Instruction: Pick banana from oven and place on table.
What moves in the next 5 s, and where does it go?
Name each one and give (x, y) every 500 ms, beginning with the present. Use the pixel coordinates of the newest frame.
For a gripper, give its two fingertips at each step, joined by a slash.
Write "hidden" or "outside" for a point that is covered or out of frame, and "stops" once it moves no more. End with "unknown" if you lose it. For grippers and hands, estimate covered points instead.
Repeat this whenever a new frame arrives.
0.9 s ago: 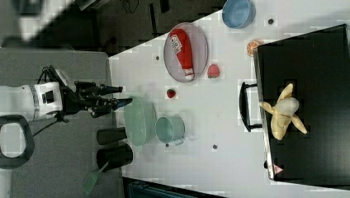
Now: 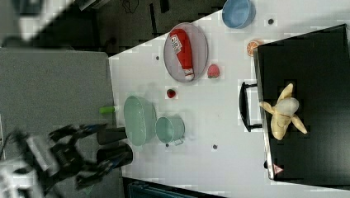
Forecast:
peeled plush banana: (283, 113) (283, 113) (283, 113) (284, 112) (284, 112) (279, 104) stops
black robot gripper: (107, 126)/(127, 155) (180, 116)/(200, 145) (234, 111)/(253, 139) (260, 113)/(277, 140) (287, 115)/(300, 141) (281, 107)/(286, 122) (226, 96)/(231, 105) (152, 84)/(159, 88) (166, 94)/(172, 98) (183, 105)/(188, 110) (201, 112)/(204, 117)

